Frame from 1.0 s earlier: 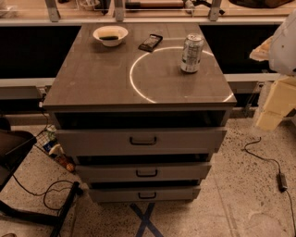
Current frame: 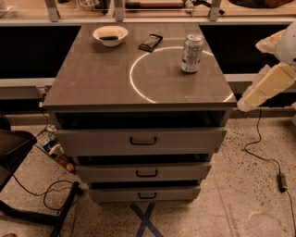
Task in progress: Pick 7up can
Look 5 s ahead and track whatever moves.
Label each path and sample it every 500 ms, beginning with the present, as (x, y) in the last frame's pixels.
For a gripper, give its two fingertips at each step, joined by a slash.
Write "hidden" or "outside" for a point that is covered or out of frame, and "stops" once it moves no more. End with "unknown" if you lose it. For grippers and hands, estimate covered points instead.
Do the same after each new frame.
robot gripper: (241, 107)/(257, 45) (228, 88)/(252, 37) (218, 79)/(246, 32) (214, 76)/(243, 32) (200, 66)/(232, 31) (194, 60)/(225, 32) (191, 61)/(221, 36) (186, 63)/(215, 39) (182, 61)/(206, 40) (183, 57)/(201, 42) (184, 54)/(196, 44)

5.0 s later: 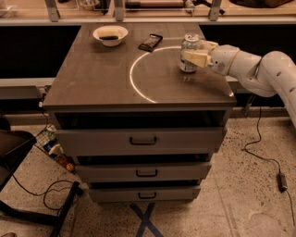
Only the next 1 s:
silver 7up can: (190, 53) (187, 50) (186, 39)
robot gripper: (184, 54)/(196, 44) (181, 51)/(194, 40) (180, 41)/(193, 29)

